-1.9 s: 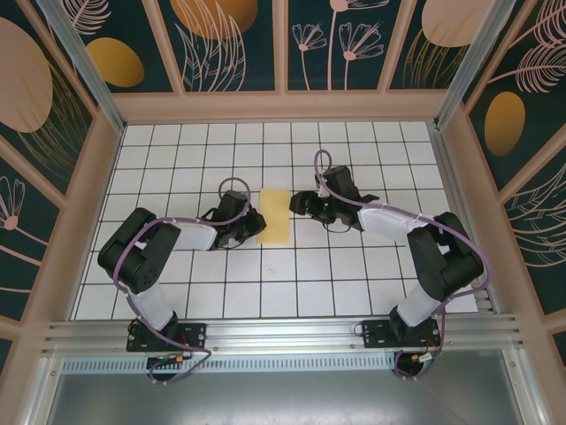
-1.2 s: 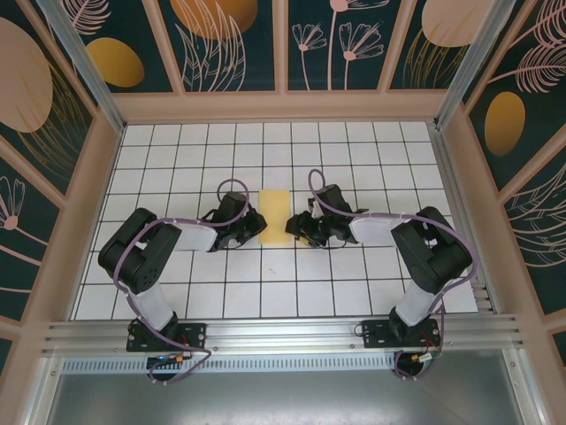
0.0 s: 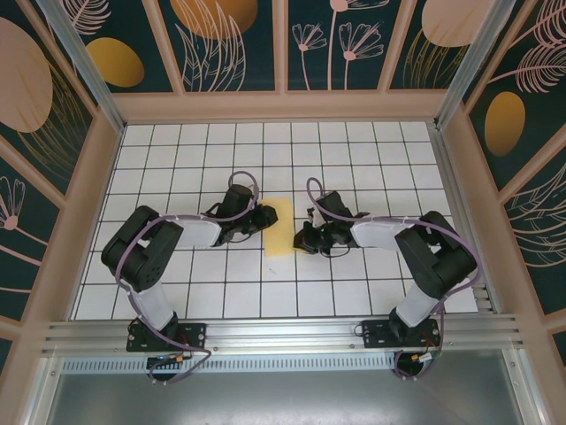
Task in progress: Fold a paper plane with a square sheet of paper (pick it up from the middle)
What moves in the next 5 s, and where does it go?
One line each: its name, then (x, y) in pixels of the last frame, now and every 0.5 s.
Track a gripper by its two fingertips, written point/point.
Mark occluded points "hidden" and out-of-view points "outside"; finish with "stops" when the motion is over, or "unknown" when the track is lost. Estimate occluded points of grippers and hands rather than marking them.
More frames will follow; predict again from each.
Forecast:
robot's right gripper: (294, 247)/(294, 247) (295, 245)/(298, 247) (296, 242)/(296, 242) (289, 233)/(289, 233) (286, 230)/(286, 230) (281, 228)/(281, 229) (277, 229)/(278, 230) stops

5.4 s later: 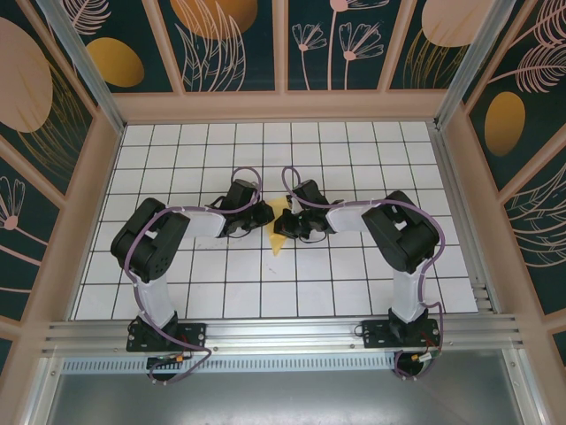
robot's left gripper: (269, 216)/(272, 215) (269, 216)/(272, 215) (264, 210)/(268, 208) (252, 208)/(255, 206) (255, 213)/(258, 212) (270, 222)/(270, 221) (267, 228)/(268, 228) stops
robot's right gripper: (275, 232)/(275, 232) (274, 231)/(274, 231) (270, 230)/(274, 231) (270, 229)/(274, 231) (274, 231)/(274, 231) (274, 231)/(274, 231) (274, 231)/(274, 231) (274, 231)/(274, 231) (275, 226)/(275, 226) (272, 244)/(272, 244) (273, 249)/(273, 249)

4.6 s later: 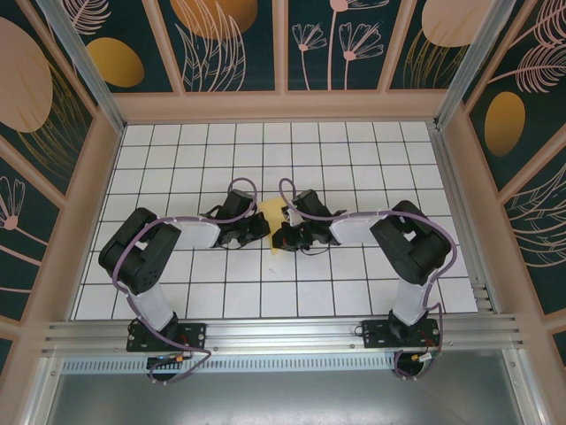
robot's left gripper: (267, 230)/(268, 230) (267, 231)/(267, 230) (267, 230)/(267, 230) (267, 230)/(267, 230) (267, 230)/(267, 230) (266, 230)/(267, 230) (264, 227)/(266, 226) (275, 238)/(276, 238) (272, 246)/(273, 245) stops
robot's right gripper: (272, 246)/(272, 246) (273, 249)/(273, 249) (271, 252)/(271, 252) (271, 252)/(271, 252) (284, 227)/(284, 227) (285, 232)/(285, 232) (284, 231)/(284, 231) (283, 231)/(283, 231) (283, 229)/(283, 229) (277, 235)/(277, 235) (277, 236)/(277, 236)

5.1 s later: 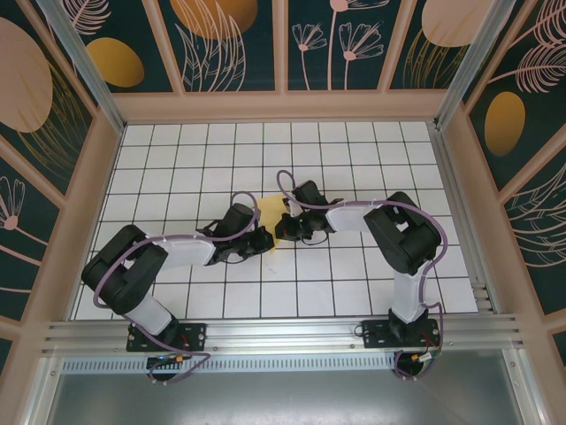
robot's left gripper: (272, 244)/(273, 243) (272, 248)/(274, 248) (271, 247)/(272, 246) (271, 246)/(272, 245) (271, 245)/(272, 245) (271, 246)/(272, 245) (271, 244)/(272, 244) (272, 244)/(272, 244) (271, 245)/(272, 244) (270, 247)/(271, 247) (266, 255)/(267, 255)
robot's right gripper: (277, 236)/(277, 236) (277, 236)/(277, 236) (275, 230)/(275, 230) (281, 214)/(281, 214) (279, 214)/(279, 214) (280, 221)/(280, 221) (289, 210)/(289, 210) (285, 212)/(285, 212) (277, 223)/(277, 223) stops

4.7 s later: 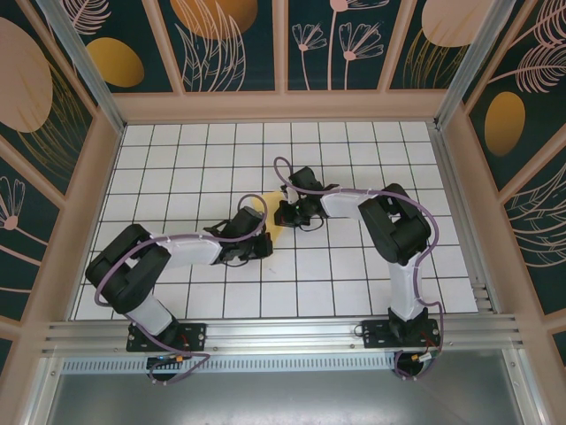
yellow paper sheet: (269, 217) (278, 218) (287, 220) (287, 220) (287, 220) (287, 219) (287, 219) (287, 219) (287, 219) (294, 215) (301, 211)
robot's left gripper: (270, 249)/(270, 249) (267, 241)/(271, 241) (283, 222)/(288, 221) (277, 222)/(281, 221) (273, 223)/(277, 222) (272, 223)/(276, 221) (272, 223)/(276, 221) (272, 223)/(277, 221) (272, 221)/(277, 220) (267, 214)/(275, 211) (255, 215)/(275, 211)
robot's right gripper: (277, 223)/(277, 223) (285, 226)/(285, 226) (309, 206)/(322, 214) (308, 214)/(321, 223) (295, 219)/(307, 226) (294, 218)/(306, 225) (293, 218)/(304, 226) (291, 218)/(301, 225) (286, 220)/(293, 225) (291, 225)/(291, 225) (303, 212)/(303, 212)

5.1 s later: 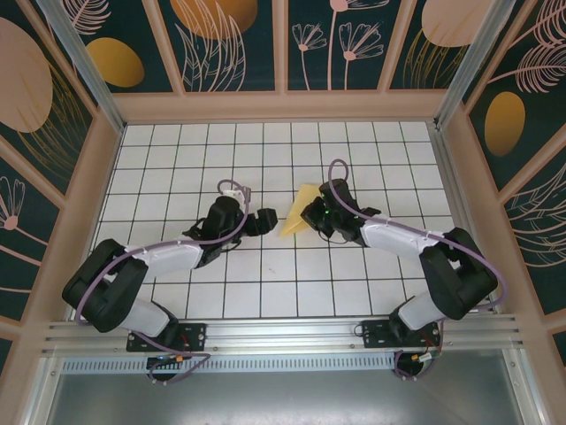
yellow paper sheet: (302, 210) (299, 212) (294, 214) (291, 217) (290, 220) (290, 223) (288, 226) stops
robot's left gripper: (255, 216)/(275, 214) (261, 213)/(279, 220) (272, 219)/(284, 228) (277, 222)/(286, 230) (279, 224)/(285, 230) (281, 226)/(282, 228) (279, 231)/(281, 233) (280, 233)/(282, 234) (280, 233)/(282, 234) (281, 233)/(286, 235) (281, 230)/(286, 230)
robot's right gripper: (305, 215)/(305, 215) (298, 216)/(298, 216) (293, 215)/(293, 215) (291, 219)/(291, 219) (287, 221)/(287, 221) (282, 212)/(290, 223) (298, 219)/(309, 229) (295, 221)/(301, 225) (292, 224)/(299, 229) stops

